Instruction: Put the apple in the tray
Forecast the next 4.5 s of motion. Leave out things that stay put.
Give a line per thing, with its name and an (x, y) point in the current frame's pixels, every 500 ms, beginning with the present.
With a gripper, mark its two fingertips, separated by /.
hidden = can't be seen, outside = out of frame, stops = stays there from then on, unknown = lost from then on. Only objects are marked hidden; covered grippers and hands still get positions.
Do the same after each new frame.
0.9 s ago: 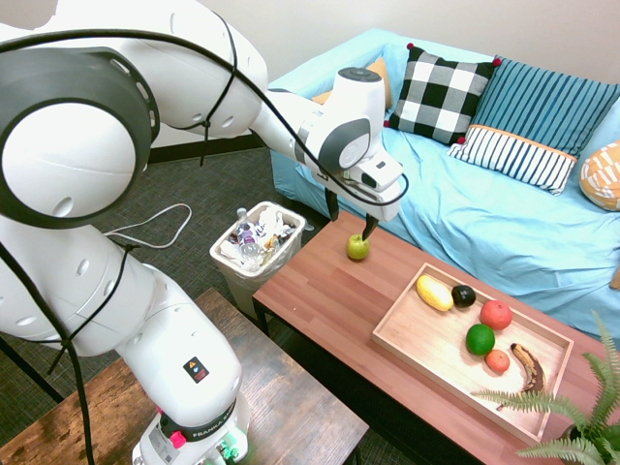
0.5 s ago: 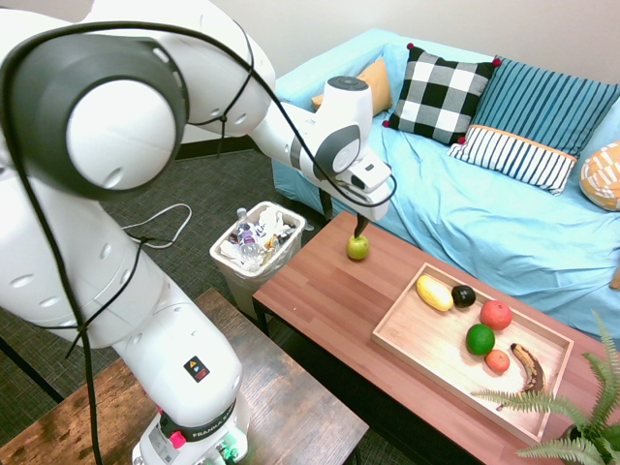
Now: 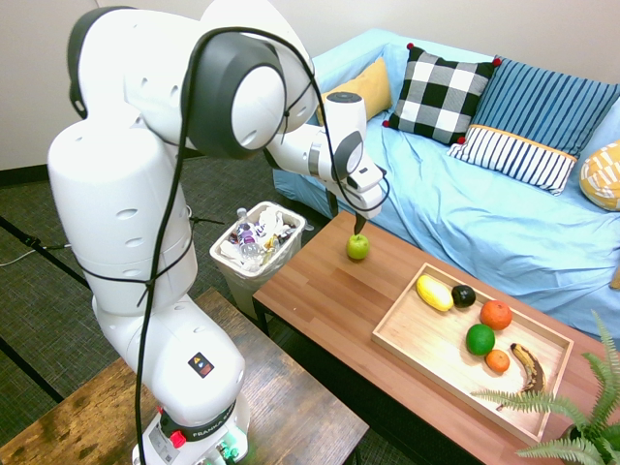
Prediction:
green apple: (357, 247) (357, 247) (357, 247) (357, 247) (356, 245) (355, 243) (379, 234) (413, 269) (425, 309) (430, 330)
gripper: (358, 230)/(339, 213) (366, 232)/(350, 216) (368, 239)/(354, 223) (368, 247)/(355, 232) (366, 252)/(353, 237) (363, 250)/(352, 236) (388, 242)/(378, 228) (422, 279)/(414, 261) (436, 323)/(429, 303) (436, 344)/(431, 325)

